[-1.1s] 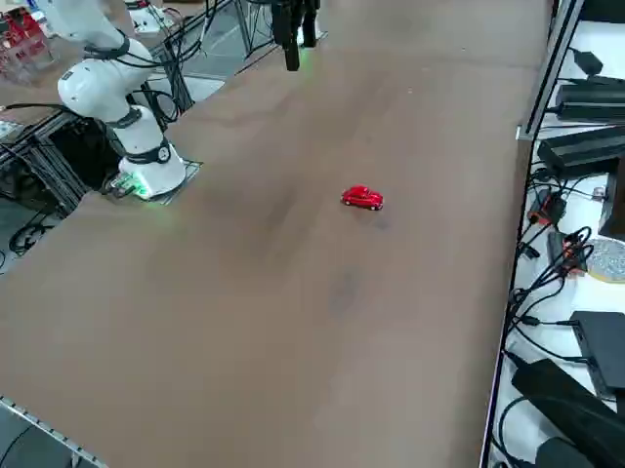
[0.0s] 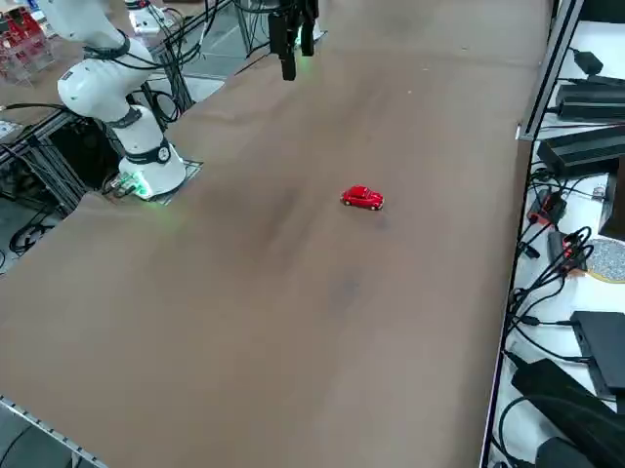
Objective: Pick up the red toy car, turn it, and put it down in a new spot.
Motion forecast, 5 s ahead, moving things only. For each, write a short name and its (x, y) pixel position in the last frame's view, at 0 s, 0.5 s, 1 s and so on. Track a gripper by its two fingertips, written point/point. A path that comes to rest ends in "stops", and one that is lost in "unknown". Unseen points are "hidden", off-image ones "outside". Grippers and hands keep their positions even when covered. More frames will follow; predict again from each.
red toy car: (362, 198) (362, 198) (362, 198) (362, 198) (362, 198) (362, 198) (363, 198) (360, 191) (354, 177) (348, 200) (342, 259)
gripper: (289, 80)/(307, 56) (292, 84)/(310, 60) (288, 113)/(305, 89) (340, 172)/(352, 148) (361, 196)/(372, 173) (364, 204)/(374, 181) (360, 213)/(368, 195) (362, 206)/(367, 194) (351, 188)/(359, 175) (345, 188)/(360, 176) (315, 240)/(337, 232)

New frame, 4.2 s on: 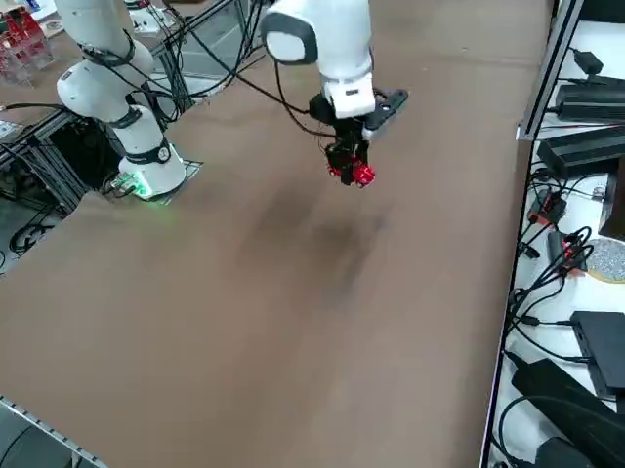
red toy car: (351, 171) (345, 230) (339, 289) (333, 339) (331, 361) (328, 374) (325, 378) stops
gripper: (348, 183)/(360, 170) (332, 207)/(351, 196) (310, 287)/(334, 283) (320, 348)/(344, 351) (320, 373)/(344, 377) (315, 379)/(338, 384) (312, 381)/(335, 387) (301, 378)/(343, 389) (279, 321)/(328, 319) (262, 212)/(309, 192) (292, 138)/(326, 110)

